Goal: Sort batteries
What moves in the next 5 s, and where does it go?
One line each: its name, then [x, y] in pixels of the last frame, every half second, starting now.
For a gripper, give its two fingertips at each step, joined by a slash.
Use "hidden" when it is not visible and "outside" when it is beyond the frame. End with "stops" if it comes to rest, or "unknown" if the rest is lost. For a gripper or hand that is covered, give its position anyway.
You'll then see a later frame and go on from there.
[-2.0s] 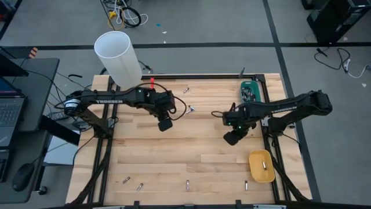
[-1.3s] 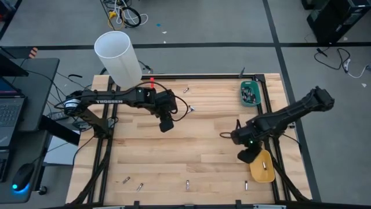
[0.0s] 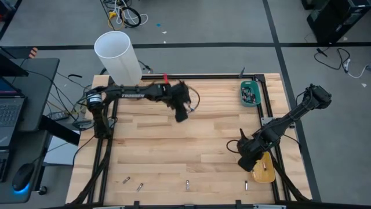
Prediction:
robot's left gripper: [184, 107]/[186, 112] [184, 87]/[187, 90] [184, 88]/[187, 92] [182, 91]/[184, 93] [180, 92]/[180, 92] [179, 93]/[179, 93] [188, 89]/[189, 89] [191, 86]/[191, 86] [188, 92]/[188, 92] [189, 104]/[190, 104] [195, 109]/[195, 109]
robot's right gripper: [249, 166]/[252, 163] [229, 159]/[231, 157] [227, 158]/[230, 156] [226, 156]/[229, 154] [226, 155]/[228, 154] [226, 154]/[227, 153] [224, 149]/[225, 149] [221, 144]/[223, 143] [217, 138]/[219, 138] [200, 136]/[201, 136] [189, 137]/[191, 136]

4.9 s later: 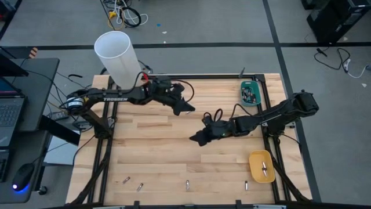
robot's left gripper: [195, 109]/[195, 109] [197, 104]/[197, 104] [199, 106]/[199, 106] [177, 109]/[177, 110] [164, 114]/[164, 115] [165, 115]/[165, 116] [166, 115]/[166, 115] [166, 115]/[166, 116] [166, 115]/[166, 116] [166, 113]/[166, 114] [171, 114]/[172, 115]
robot's right gripper: [190, 138]/[192, 137] [188, 132]/[191, 131] [190, 118]/[192, 118] [198, 115]/[201, 112] [194, 111]/[195, 108] [195, 112]/[196, 109] [192, 110]/[193, 109] [195, 110]/[195, 110] [193, 114]/[194, 112] [194, 113]/[195, 112] [204, 118]/[204, 117]

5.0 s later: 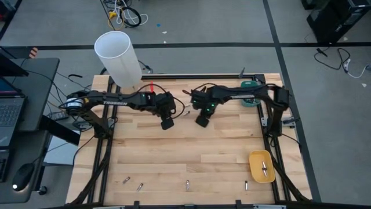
robot's left gripper: [171, 114]/[172, 115] [168, 122]/[168, 123] [176, 120]/[176, 121] [177, 119]/[177, 120] [182, 116]/[182, 117] stops
robot's right gripper: [204, 118]/[204, 117] [235, 140]/[235, 140] [256, 163]/[256, 163] [260, 168]/[261, 166] [249, 192]/[251, 189] [244, 199]/[248, 197] [246, 189]/[251, 188] [245, 186]/[249, 185] [247, 188]/[250, 187] [258, 202]/[264, 200] [263, 200]/[270, 196]

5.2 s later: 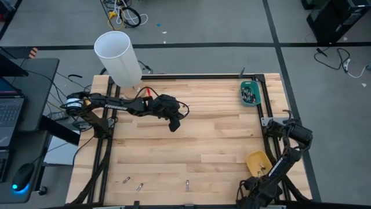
robot's right gripper: [262, 205]/[269, 201] [264, 196]/[271, 193] [272, 203]/[278, 198] [274, 202]/[276, 195] [273, 202]/[275, 195] [269, 201]/[270, 200] [261, 199]/[261, 199] [252, 193]/[253, 191] [254, 197]/[257, 193] [254, 195]/[257, 192] [255, 194]/[256, 194]

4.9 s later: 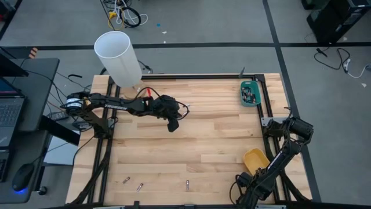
silver battery: hidden hidden hidden hidden hidden [253, 160] [255, 160] [260, 160] stops
robot's left gripper: [182, 116]/[182, 116] [182, 116]/[182, 116] [182, 116]/[182, 116] [182, 116]/[182, 116] [182, 116]/[182, 116] [182, 116]/[182, 116] [182, 116]/[182, 116] [179, 113]/[179, 114] [163, 111]/[163, 112] [159, 112]/[159, 113] [148, 116]/[148, 117]
robot's right gripper: [255, 194]/[256, 193] [245, 196]/[245, 196] [246, 173]/[246, 173] [257, 162]/[258, 162] [236, 158]/[241, 154] [237, 152]/[240, 150] [252, 150]/[253, 148] [212, 135]/[213, 134] [195, 103]/[197, 102] [192, 98]/[193, 96] [188, 105]/[189, 102]

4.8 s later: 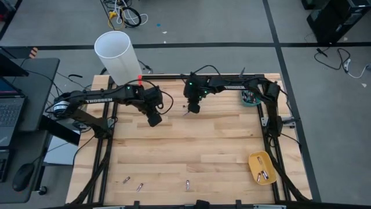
silver battery: [186, 106] [186, 106] [186, 106] [190, 105] hidden hidden hidden hidden hidden [260, 171] [260, 171]
robot's left gripper: [156, 113]/[156, 114] [144, 114]/[144, 114] [143, 114]/[144, 115] [149, 111]/[149, 112] [166, 106]/[166, 107] [179, 115]/[179, 116] [181, 118]/[181, 118] [181, 117]/[181, 118] [181, 117]/[181, 118] [175, 120]/[175, 121] [173, 118]/[173, 119]
robot's right gripper: [188, 102]/[188, 101] [188, 108]/[188, 103] [189, 108]/[189, 105] [193, 108]/[193, 107] [207, 108]/[207, 108] [233, 130]/[233, 130] [255, 158]/[255, 158] [260, 169]/[260, 169] [260, 170]/[264, 167] [231, 151]/[237, 147] [210, 124]/[214, 121]

